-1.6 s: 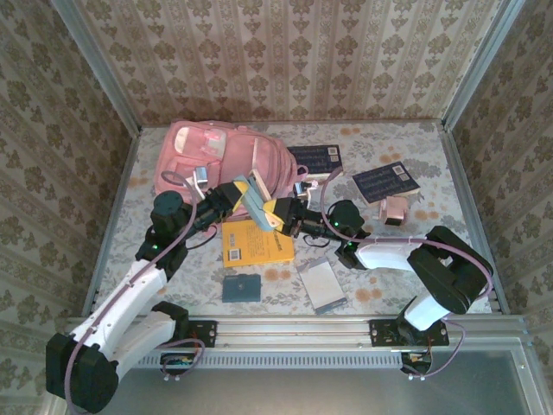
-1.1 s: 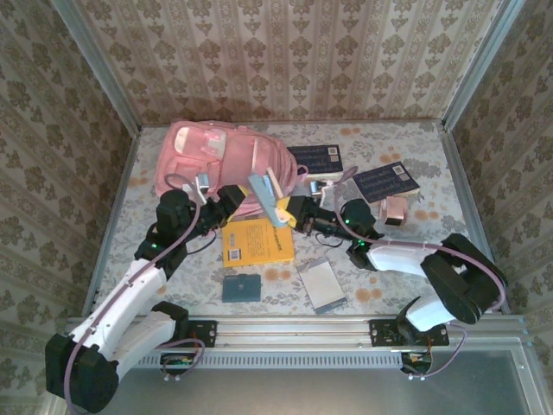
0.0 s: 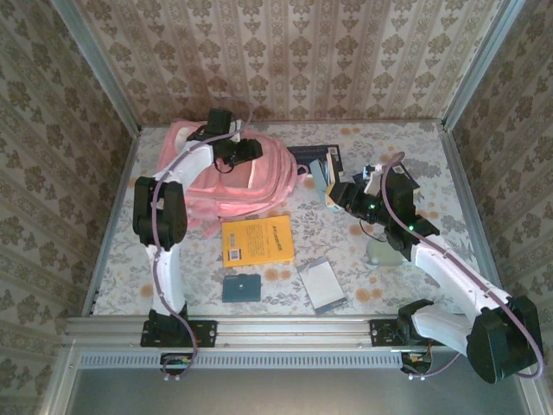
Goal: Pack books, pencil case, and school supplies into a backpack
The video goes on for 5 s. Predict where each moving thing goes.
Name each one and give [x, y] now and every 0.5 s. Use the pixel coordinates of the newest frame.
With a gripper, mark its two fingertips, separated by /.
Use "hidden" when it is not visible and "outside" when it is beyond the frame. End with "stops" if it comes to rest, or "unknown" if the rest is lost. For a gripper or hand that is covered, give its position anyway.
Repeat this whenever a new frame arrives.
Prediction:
pink backpack: [226, 171] [230, 172] [232, 173] [232, 173] [232, 173] [231, 172] [228, 171] [228, 170] [232, 170] [237, 169] [237, 168]
light blue stapler: [326, 182] [320, 183] [316, 184] [314, 185] [313, 186] [312, 185] [314, 181] [314, 178] hidden hidden hidden
robot's left gripper: [243, 153]/[257, 148] [256, 154]/[262, 152] [260, 158]/[268, 155] [258, 157]/[267, 154] [263, 163]/[271, 160] [267, 169]/[269, 169] [250, 149]/[250, 149] [213, 133]/[213, 132] [220, 127]/[221, 127] [235, 110]/[235, 110] [221, 118]/[221, 117]
robot's right gripper: [329, 189]/[336, 194] [322, 190]/[329, 195] [320, 191]/[327, 195] [318, 191]/[324, 196] [317, 192]/[323, 197] [316, 192]/[323, 198] [321, 191]/[328, 196] [298, 181]/[305, 185] [258, 174]/[264, 179] [218, 185]/[227, 191] [228, 177]/[246, 189]

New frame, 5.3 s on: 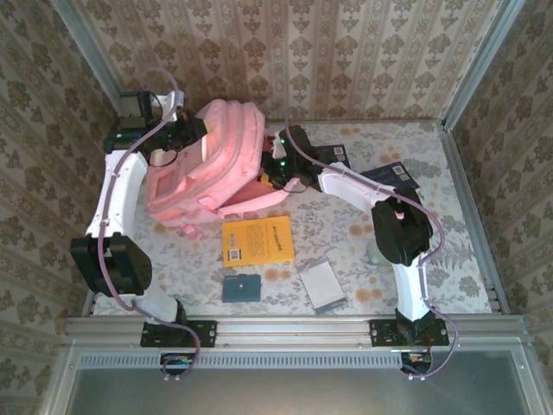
pink backpack: [218, 168] [213, 175] [206, 185] [210, 188] [214, 187] [214, 187] [214, 187] [224, 183] [238, 179] [244, 179] [243, 179]
pink pencil sharpener: hidden [393, 210] [393, 210] [393, 210] [392, 211] [384, 210] [387, 210] [367, 190] [328, 169] [310, 166] hidden
robot's left gripper: [204, 123]/[204, 123] [200, 134]/[200, 134] [224, 153]/[224, 153] [237, 159]/[237, 159] [240, 154]/[240, 154] [240, 154]/[240, 154] [240, 153]/[240, 153] [232, 139]/[232, 139] [228, 134]/[228, 134] [237, 133]/[237, 133] [237, 131]/[237, 131]
robot's right gripper: [239, 167]/[258, 178] [275, 171]/[298, 177] [338, 185]/[369, 191] [393, 188]/[422, 202] [383, 199]/[406, 217] [375, 207]/[397, 221] [380, 211]/[397, 221] [368, 194]/[387, 202] [316, 175]/[332, 177] [286, 183]/[301, 184] [239, 188]/[253, 194]

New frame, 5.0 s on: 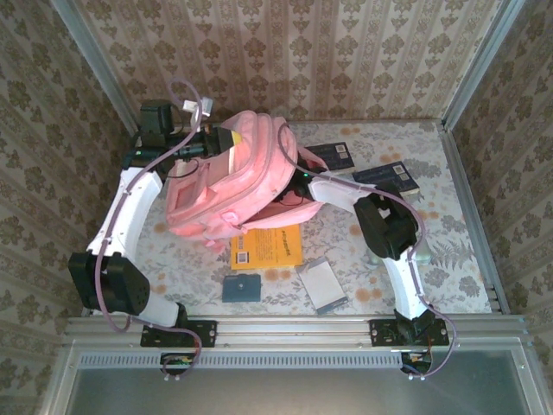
pink backpack: [243, 179] [237, 179] [237, 176] [249, 173] [261, 170] [269, 171] [223, 174] [176, 176] [177, 177] [181, 179] [188, 181]
yellow book: [265, 245] [265, 245] [265, 245] [274, 246] [283, 248] [286, 249] [286, 249] [286, 249] stops
white and grey notepad: [321, 285] [321, 285] [321, 285] [326, 291] [331, 297] [333, 299] [333, 299] [335, 297] [344, 284] [350, 275] [349, 271]
robot's left gripper: [237, 131]/[237, 131] [228, 128]/[228, 128] [207, 133]/[207, 133] [220, 135]/[220, 135] [226, 122]/[226, 121] [254, 113]/[254, 113] [215, 140]/[216, 140] [189, 147]/[189, 147] [192, 149]/[192, 149] [194, 149]/[194, 148] [215, 150]/[215, 150]
robot's right gripper: [239, 187]/[254, 194] [236, 182]/[255, 192] [277, 167]/[295, 180] [298, 175]/[319, 183] [295, 176]/[318, 180] [296, 187]/[322, 186] [290, 193]/[316, 190] [318, 303]/[341, 285] [324, 311]/[345, 291] [328, 264]/[353, 254] [376, 229]/[402, 250]

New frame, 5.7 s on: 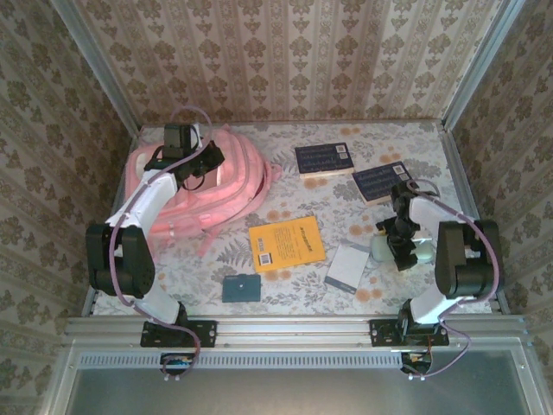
pink backpack: [197, 183] [197, 183] [197, 183] [202, 183] [225, 179] [247, 175] [258, 172] [257, 170] [247, 168] [245, 173] [245, 180]
mint green pencil case: [402, 249] [397, 235] [396, 234] [391, 228] [356, 205] [321, 182] hidden hidden hidden hidden hidden
robot's left gripper: [216, 150]/[217, 150] [216, 150]/[217, 150] [217, 150]/[217, 150] [219, 150]/[219, 150] [231, 130]/[231, 130] [245, 126]/[245, 126] [251, 120]/[251, 120] [249, 116]/[249, 116] [229, 116]/[229, 116] [236, 124]/[236, 124] [220, 132]/[233, 128]
robot's right gripper: [385, 240]/[398, 266] [383, 225]/[399, 246] [379, 229]/[397, 251] [388, 222]/[401, 239] [364, 193]/[382, 203] [308, 182]/[323, 185] [271, 174]/[283, 182] [234, 169]/[253, 183] [251, 172]/[271, 184] [295, 159]/[318, 173] [289, 194]/[316, 191]

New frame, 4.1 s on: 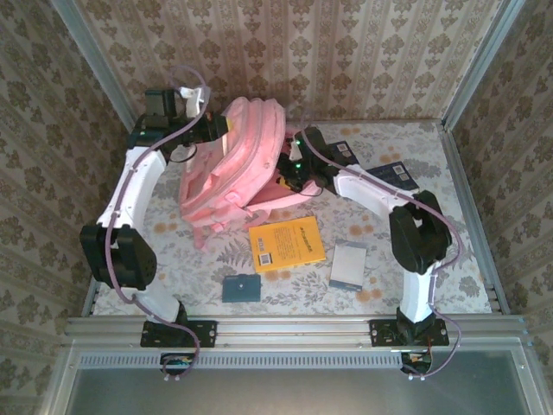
pink backpack: [245, 168] [245, 174] [246, 180] stops
small teal wallet: [241, 288] [241, 288] [241, 288] [241, 288] [245, 282] [249, 275] [254, 269] [254, 265] [254, 263] stops
yellow book: [287, 244] [287, 244] [287, 244] [287, 244] [289, 242] [293, 240] [296, 237] [299, 235] stops
robot's left gripper: [226, 118]/[226, 118] [237, 126]/[241, 126] [211, 141]/[224, 136] [165, 192]/[183, 185] [151, 204]/[172, 196] [147, 205]/[168, 196] [149, 206]/[169, 197] [189, 234]/[202, 219] [221, 248]/[231, 232] [228, 258]/[238, 248] [235, 259]/[240, 255]
robot's right gripper: [256, 168]/[277, 180] [294, 160]/[318, 171] [276, 213]/[302, 203] [248, 303]/[255, 271] [248, 307]/[254, 275] [247, 301]/[251, 278] [253, 288]/[260, 272] [263, 263]/[273, 256] [257, 257]/[270, 251] [258, 260]/[270, 257] [256, 263]/[263, 263]

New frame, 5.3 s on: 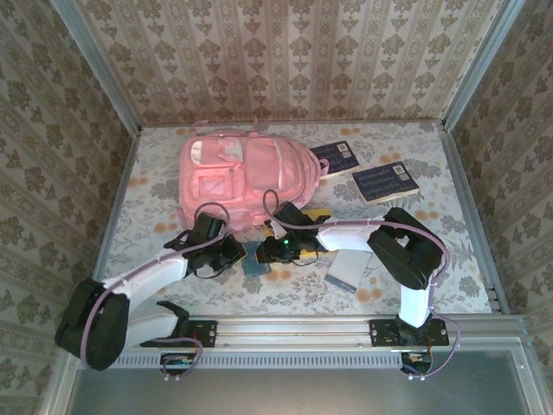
small teal wallet: [255, 259] [250, 243] [252, 239] [267, 236] [288, 233] [308, 231] [328, 226] [333, 224] [333, 222] [337, 217] [340, 212]
robot's left gripper: [239, 248]/[240, 247] [230, 233]/[231, 232] [235, 231]/[235, 230] [238, 229]/[238, 229] [235, 227]/[246, 216] [237, 177]/[252, 167] [273, 158]/[284, 152] [281, 157]/[285, 156] [284, 159]/[292, 157] [286, 159]/[287, 159] [258, 136]/[258, 136]
robot's right gripper: [259, 261]/[268, 261] [267, 239]/[287, 245] [259, 232]/[274, 241] [252, 237]/[259, 242] [260, 238]/[262, 239] [303, 231]/[306, 232] [331, 227]/[334, 228] [333, 228]/[336, 229] [331, 228]/[334, 229] [332, 227]/[336, 228] [337, 214]/[342, 215]

